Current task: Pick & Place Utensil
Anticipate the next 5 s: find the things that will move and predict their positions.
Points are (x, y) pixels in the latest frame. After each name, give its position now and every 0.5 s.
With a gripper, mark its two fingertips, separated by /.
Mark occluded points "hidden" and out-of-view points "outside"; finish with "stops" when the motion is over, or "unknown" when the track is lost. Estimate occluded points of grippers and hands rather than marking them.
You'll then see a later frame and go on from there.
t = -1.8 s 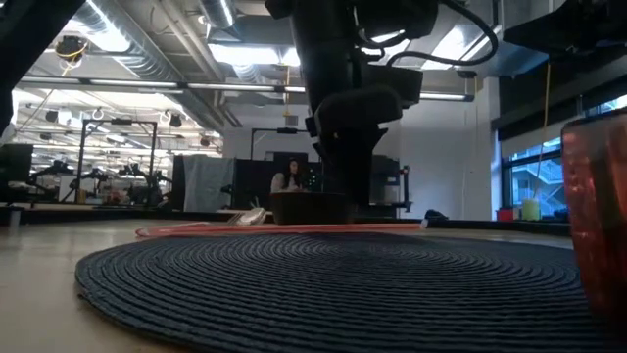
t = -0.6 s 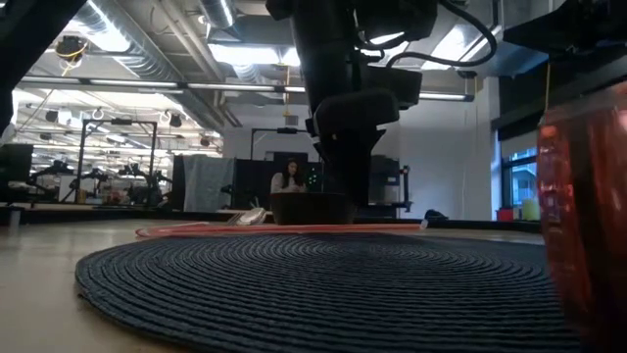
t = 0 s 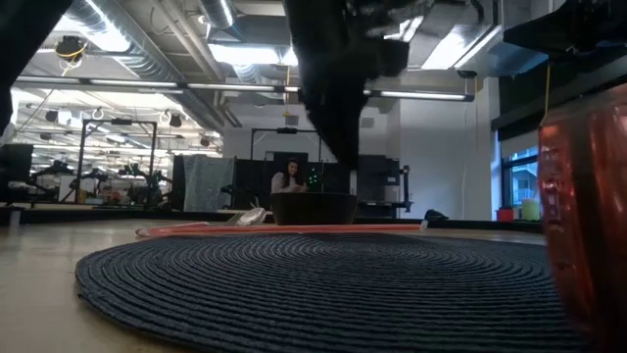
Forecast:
robot's left gripper: (348, 165)/(354, 169) (312, 60)/(305, 48) outside (229, 20)/(229, 20) (229, 21)/(229, 21) (228, 19)/(228, 19) (230, 25)/(230, 25) (230, 26)/(230, 26) (231, 31)/(231, 31) (232, 35)/(231, 35) (232, 36)/(232, 36)
robot's right gripper: (511, 35)/(511, 36) (516, 31)/(515, 32) outside outside outside outside outside outside outside outside outside

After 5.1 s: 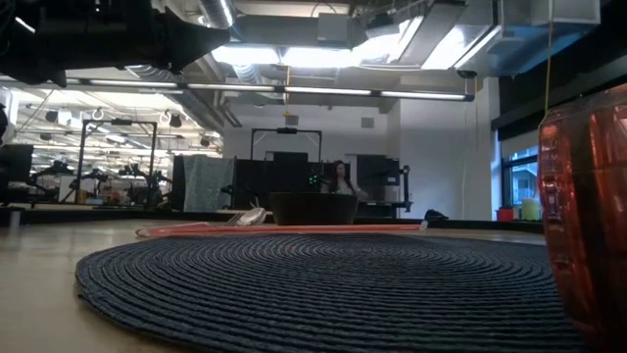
red translucent cup: (594, 214) (594, 214) (594, 214) (594, 214) (596, 212) (584, 208) (609, 34) (472, 18) (396, 18) (501, 87) (513, 126)
round dark woven placemat: (353, 284) (353, 284) (353, 284) (353, 284) (353, 284) (353, 284) (390, 281) stops
robot's left gripper: (232, 36)/(232, 36) (232, 38)/(232, 38) (232, 39)/(232, 39) (232, 40)/(232, 40) (232, 43)/(232, 43) (233, 45)/(233, 45) (233, 46)/(233, 46) (233, 54)/(233, 54) stops
robot's right gripper: outside outside outside outside outside outside outside outside outside (525, 84)/(526, 85) (535, 112)/(536, 113)

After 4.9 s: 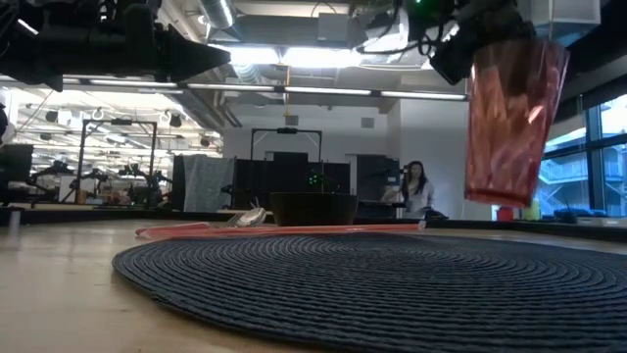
red translucent cup: (512, 120) (515, 152) (508, 160) (498, 164) stops
robot's right gripper: (532, 105)/(532, 106) (530, 132)/(531, 133) (520, 138)/(520, 139) (521, 133)/(525, 141) (494, 109)/(498, 121) outside outside outside outside outside outside

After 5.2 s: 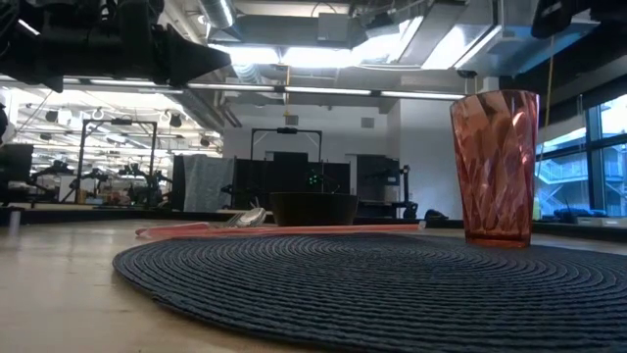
robot's left gripper: (233, 58)/(233, 58) (233, 59)/(233, 59) (233, 59)/(233, 59) (233, 61)/(233, 61) (233, 64)/(233, 64) (268, 114)/(268, 114) (303, 166)/(306, 163) (360, 191)/(369, 188) (351, 237)/(360, 241) (369, 210)/(378, 212) (361, 212)/(366, 216)
robot's right gripper: outside outside outside outside (526, 11)/(526, 11) (527, 7)/(524, 9) (525, 11)/(521, 14) (527, 3)/(523, 6) (525, 11)/(521, 14) stops

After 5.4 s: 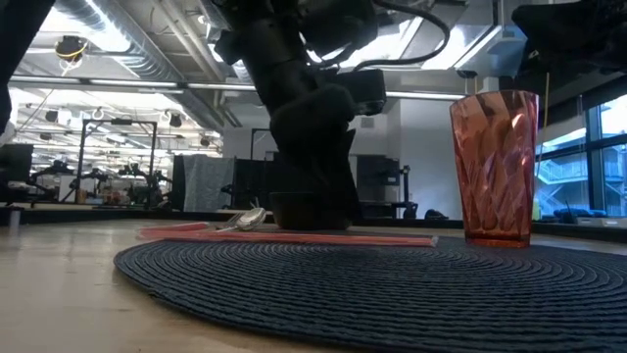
long pink straw: (289, 237) (292, 237) (295, 237) (297, 235) (299, 230) (301, 137) (302, 22) (407, 20) (493, 22) (497, 41) (497, 57)
robot's left gripper: (355, 219)/(359, 221) (354, 241)/(357, 247) (355, 241)/(357, 245) (356, 242)/(356, 243) (356, 241)/(356, 241) (368, 165)/(368, 165) outside outside outside outside outside

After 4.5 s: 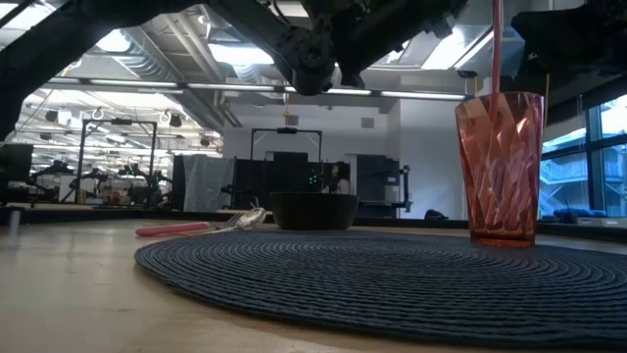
long pink straw: (497, 41) (497, 57) (503, 75) (523, 97) (535, 110) stops
robot's left gripper: outside outside (520, 3)/(520, 2) (507, 9)/outside outside outside outside (163, 29)/(163, 29) (167, 57)/(167, 57) (164, 55)/(164, 55) (169, 71)/(169, 71)
robot's right gripper: (524, 18)/(521, 20) (524, 18)/(521, 21) (524, 18)/(521, 20) (524, 18)/(521, 21) (524, 18)/(521, 20) (526, 6)/(524, 9) (530, 7)/(530, 7) (531, 2)/(531, 3) (531, 11)/(531, 11) (517, 38)/(517, 39) (507, 65)/(507, 65)

